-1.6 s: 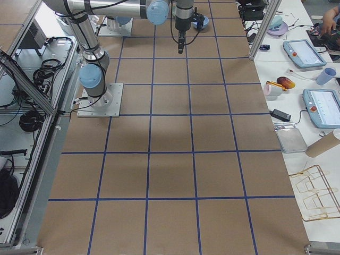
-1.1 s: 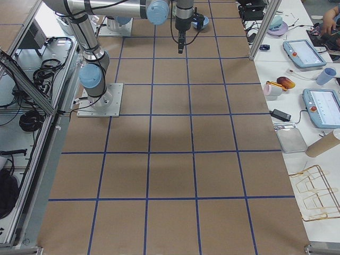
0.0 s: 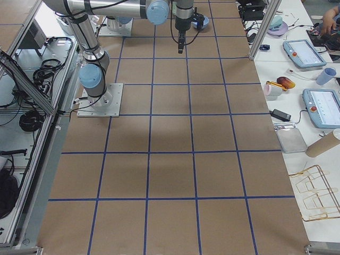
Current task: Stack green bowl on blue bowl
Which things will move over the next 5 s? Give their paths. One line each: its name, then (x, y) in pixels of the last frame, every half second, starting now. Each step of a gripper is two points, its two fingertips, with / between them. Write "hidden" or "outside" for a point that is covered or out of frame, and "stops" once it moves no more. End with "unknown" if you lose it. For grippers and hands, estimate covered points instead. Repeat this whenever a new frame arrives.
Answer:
green bowl: hidden hidden hidden hidden (200, 6) (203, 9) (204, 13) (203, 15) (202, 18) stops
right gripper: outside outside outside outside (197, 6)/(198, 5) (199, 9)/(200, 8) (200, 12)/(201, 11) (200, 14)/(201, 13) (199, 16)/(201, 14) (199, 13)/(201, 11) (199, 10)/(201, 8)

